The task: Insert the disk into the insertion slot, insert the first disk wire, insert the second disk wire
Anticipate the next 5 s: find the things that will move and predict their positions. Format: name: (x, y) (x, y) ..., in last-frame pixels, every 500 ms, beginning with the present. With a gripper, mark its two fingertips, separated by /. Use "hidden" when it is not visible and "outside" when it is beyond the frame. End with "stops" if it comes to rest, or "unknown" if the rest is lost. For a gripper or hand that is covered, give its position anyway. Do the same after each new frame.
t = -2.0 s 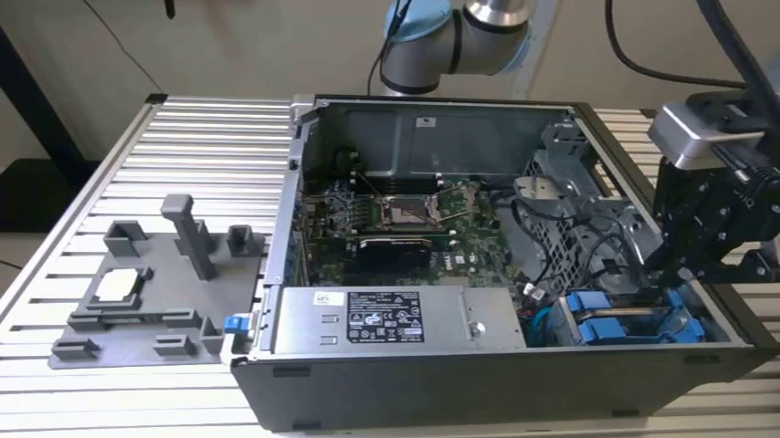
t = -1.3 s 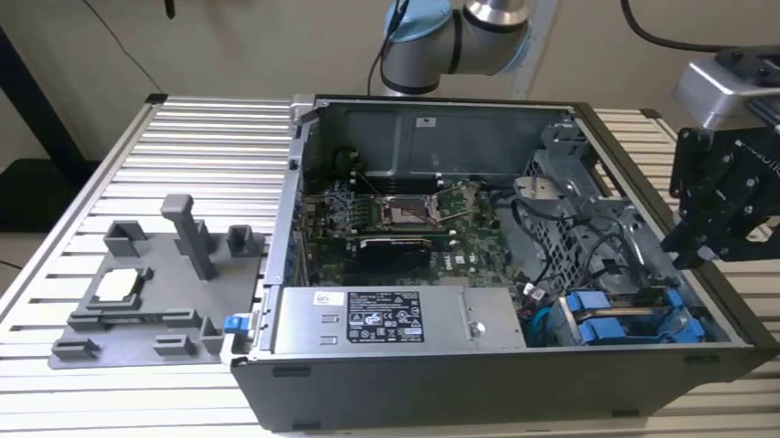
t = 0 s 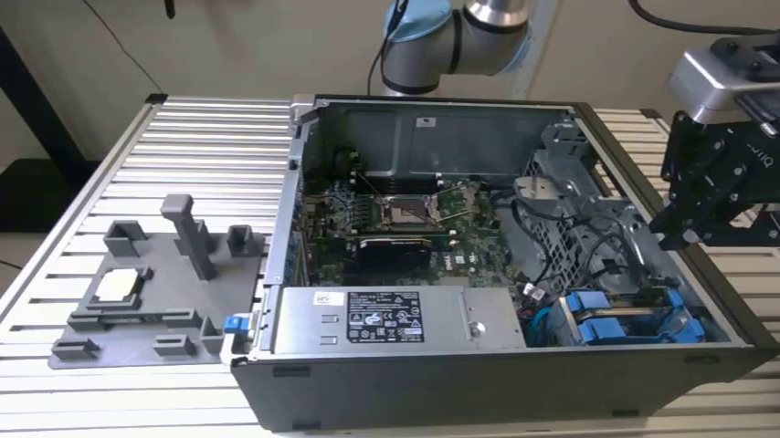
gripper: (661, 230)/(671, 245) (649, 218)/(657, 233) (640, 212)/(648, 227) (631, 209)/(640, 224) (614, 204)/(622, 219) (596, 205)/(604, 220) (592, 211)/(600, 226) (587, 211)/(594, 227) (582, 212)/(589, 227) stops

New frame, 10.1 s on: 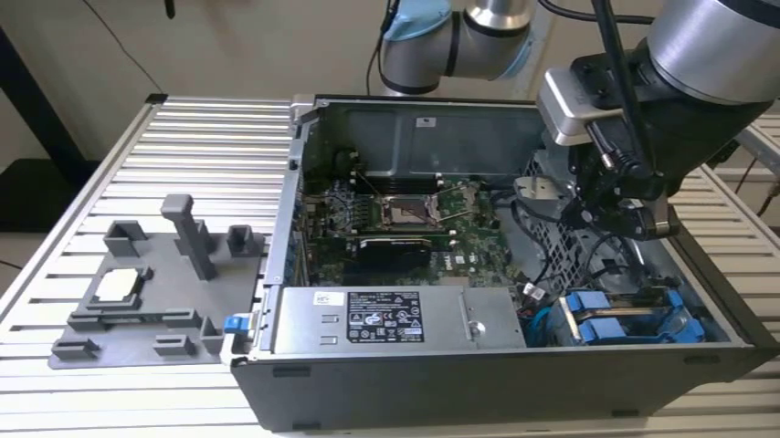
gripper: (574, 219)/(575, 220) (574, 217)/(576, 221) (570, 208)/(580, 229) (569, 208)/(581, 233) (568, 205)/(579, 229) (570, 208)/(577, 225) (571, 212)/(575, 219) (571, 212)/(574, 218) (573, 215)/(573, 215) (575, 209)/(577, 213) (572, 203)/(580, 222)

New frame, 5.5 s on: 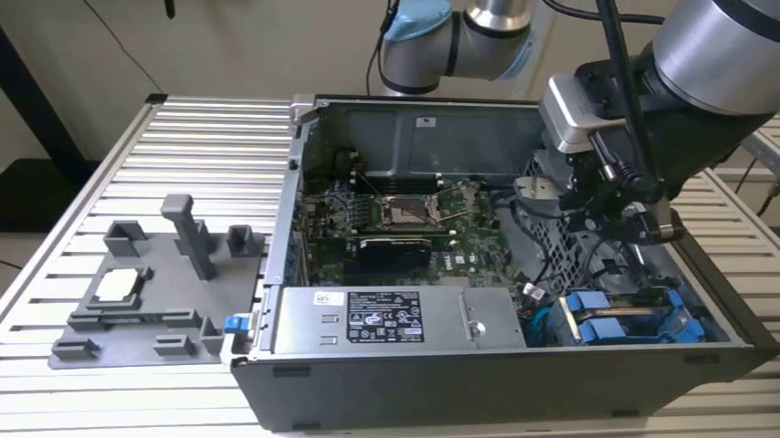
black disk cable: (535, 227) (535, 227) (535, 228) (538, 231) (547, 235) (557, 240) (566, 245) (572, 248) (575, 250) (577, 252) (581, 254)
gripper: (570, 207)/(578, 226) (572, 212)/(576, 222) (572, 213)/(576, 222) (574, 221)/(576, 226) (588, 228)/(591, 233) (602, 242)/(605, 247) (613, 256)/(616, 261) (621, 262)/(625, 268) (621, 269)/(625, 274) (625, 273)/(628, 278) (626, 278)/(630, 284)

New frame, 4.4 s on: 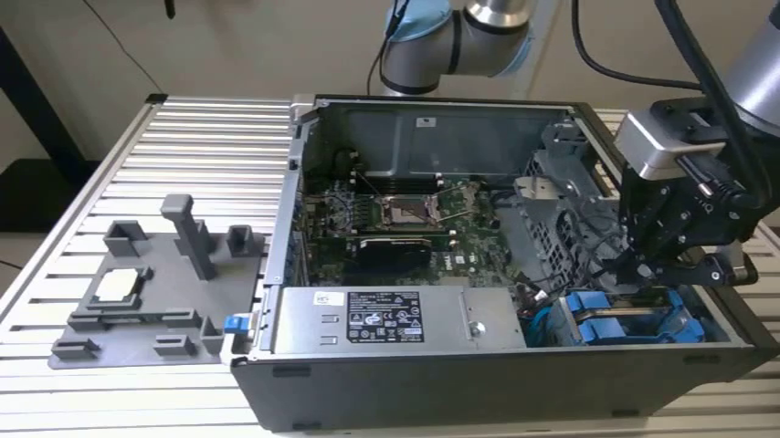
gripper: (624, 272)/(628, 277) (626, 277)/(629, 282) (629, 282)/(632, 287) (631, 286)/(635, 291) (630, 289)/(633, 294) (629, 290)/(632, 296) (627, 287)/(634, 299) (628, 284)/(635, 297) stops

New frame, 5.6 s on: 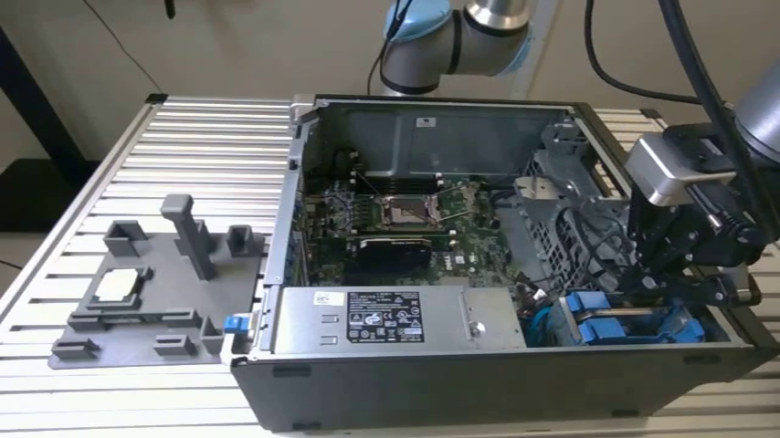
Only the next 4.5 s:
black disk cable: (580, 254) (572, 249) (565, 244) (557, 239) (551, 235) stops
gripper: (633, 285)/(633, 285) (637, 274)/(637, 275) (630, 258)/(638, 272) (618, 239)/(636, 270) (612, 228)/(629, 259) (594, 215)/(609, 244) (582, 209)/(597, 237) (585, 219)/(595, 237) (588, 226)/(593, 235) (589, 229)/(593, 235)

